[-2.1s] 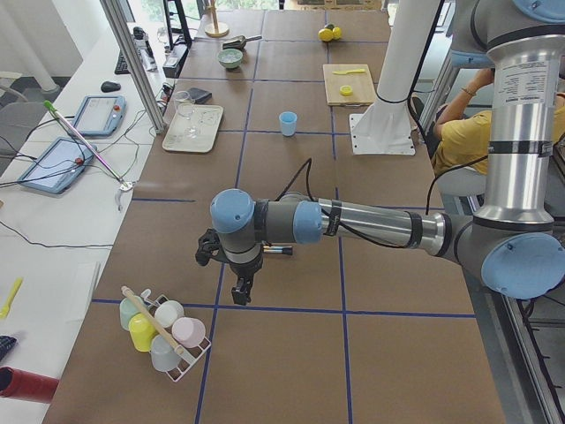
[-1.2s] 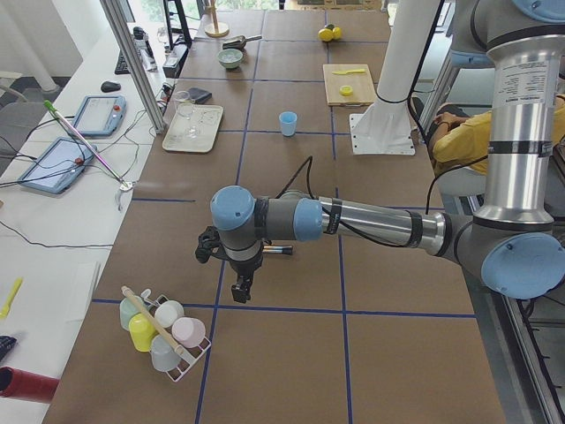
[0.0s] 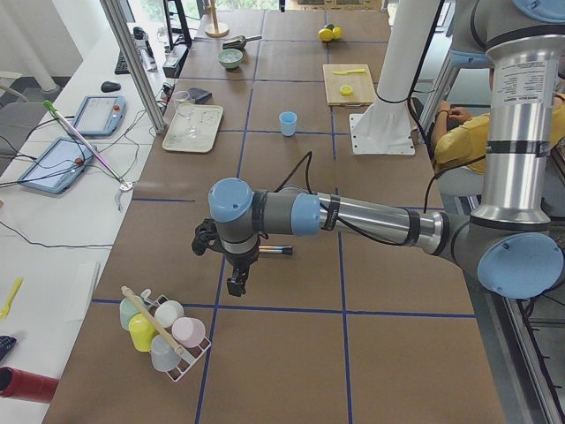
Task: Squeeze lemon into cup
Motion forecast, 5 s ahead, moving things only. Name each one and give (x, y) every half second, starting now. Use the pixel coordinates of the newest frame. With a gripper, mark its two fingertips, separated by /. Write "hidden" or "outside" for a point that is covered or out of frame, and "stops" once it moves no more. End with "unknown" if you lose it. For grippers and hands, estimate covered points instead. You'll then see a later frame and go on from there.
robot's right gripper: (284, 16)/(284, 10) (289, 30)/(288, 25) (303, 62)/(303, 56) (331, 83)/(330, 76) (347, 90)/(347, 82) (348, 96)/(347, 88) stops

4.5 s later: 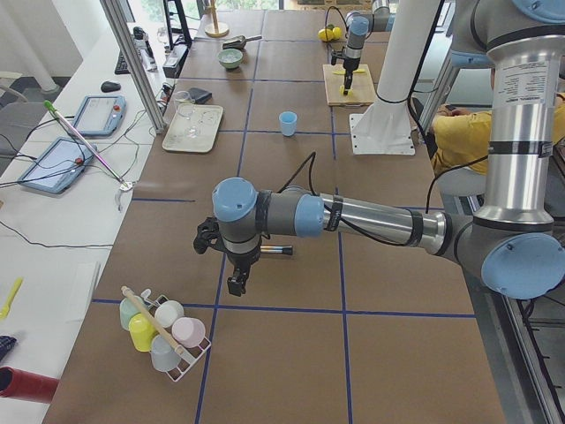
yellow lemon half: (346, 89) (345, 89) (345, 88) (341, 88) (335, 86) (330, 85) (318, 87) (305, 94) (297, 102) (292, 111) hidden
robot's right gripper: (345, 98)/(345, 91) (344, 96)/(344, 90) (343, 95)/(343, 89) (343, 93)/(343, 88) (340, 90)/(340, 85) (330, 90)/(332, 85) (314, 96)/(317, 91) (298, 104)/(302, 99) (291, 114)/(295, 109) (286, 119)/(291, 113) (285, 119)/(290, 113)

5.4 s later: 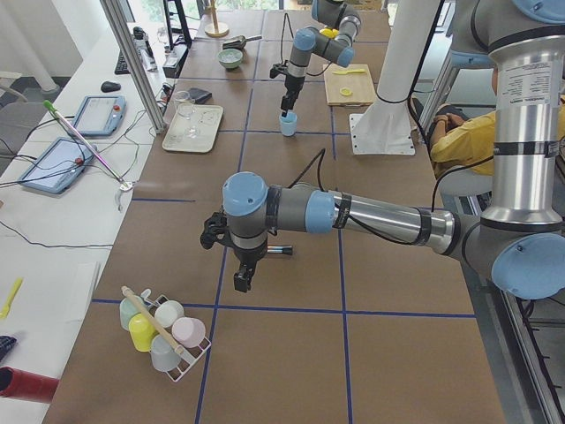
steel muddler with black tip: (263, 250) (263, 250) (263, 250) (263, 250) (263, 250) (263, 250) (263, 249) (263, 247) (262, 241) (266, 197) (269, 153)
robot's left gripper: (247, 287)/(259, 258) (242, 274)/(256, 246) (246, 253)/(259, 229) (247, 253)/(256, 230) (240, 256)/(246, 235) (248, 258)/(252, 239) (253, 255)/(256, 243) (254, 254)/(256, 244) (253, 245)/(255, 239) (252, 204)/(255, 198) (261, 144)/(266, 140)
robot's right gripper: (285, 119)/(290, 113) (285, 114)/(292, 107) (286, 93)/(292, 85) (287, 78)/(292, 71) (288, 77)/(292, 69) (288, 76)/(293, 69) (288, 76)/(293, 69) (288, 77)/(293, 69) (288, 76)/(293, 69) (287, 73)/(292, 65) (285, 68)/(291, 61)

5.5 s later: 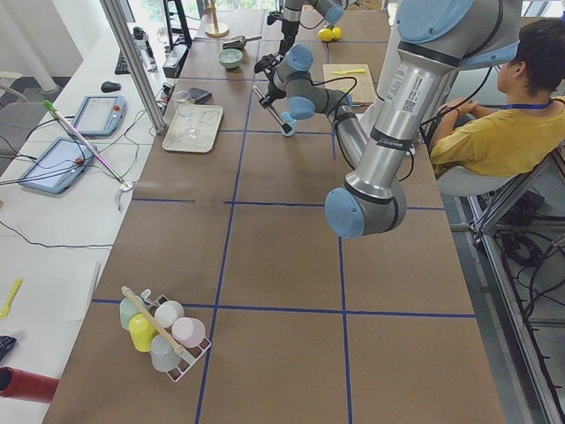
steel muddler with black tip: (273, 110) (277, 97) (281, 86) (282, 94) (284, 102) (284, 101) (280, 82) (272, 71) (260, 89) (253, 123) (262, 168)
robot's left gripper: (265, 89)/(270, 86) (270, 76)/(274, 73) (274, 86)/(278, 82) (275, 95)/(279, 91) (278, 104)/(282, 101) (280, 102)/(283, 99) (280, 83)/(284, 80) (266, 63)/(271, 61) (248, 83)/(252, 80) (243, 123)/(246, 118) (249, 187)/(251, 181)
robot's right gripper: (281, 63)/(287, 56) (280, 52)/(285, 45) (280, 49)/(285, 42) (281, 48)/(285, 41) (281, 48)/(286, 41) (281, 49)/(285, 41) (281, 49)/(285, 41) (281, 49)/(285, 41) (281, 49)/(285, 41) (281, 46)/(284, 37) (282, 43)/(285, 34)

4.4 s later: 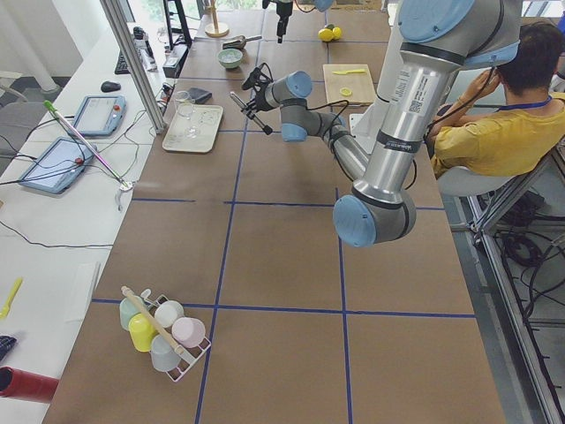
steel muddler with black tip: (252, 113) (260, 158) (268, 203) (272, 230) (272, 234) (272, 237) (272, 240) stops
robot's left gripper: (242, 112)/(246, 107) (247, 173)/(249, 168) (259, 223)/(261, 217) (261, 236)/(263, 230) (261, 244)/(262, 238) (261, 246)/(263, 240) stops

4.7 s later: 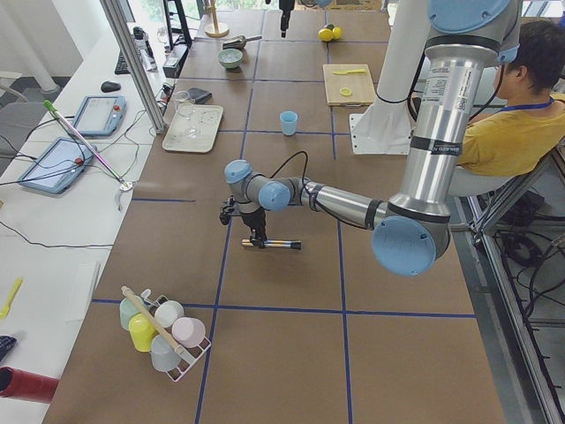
robot's left gripper: (263, 248)/(264, 241) (262, 249)/(264, 238) (247, 234)/(251, 222) (222, 251)/(231, 228) (232, 292)/(243, 260) (236, 300)/(243, 267) (242, 317)/(247, 284) (248, 301)/(253, 268) (256, 310)/(265, 279) (258, 315)/(267, 284) (260, 306)/(268, 275)
robot's right gripper: (284, 41)/(287, 33) (284, 40)/(287, 32) (283, 32)/(285, 24) (285, 18)/(285, 11) (289, 12)/(289, 5) stops

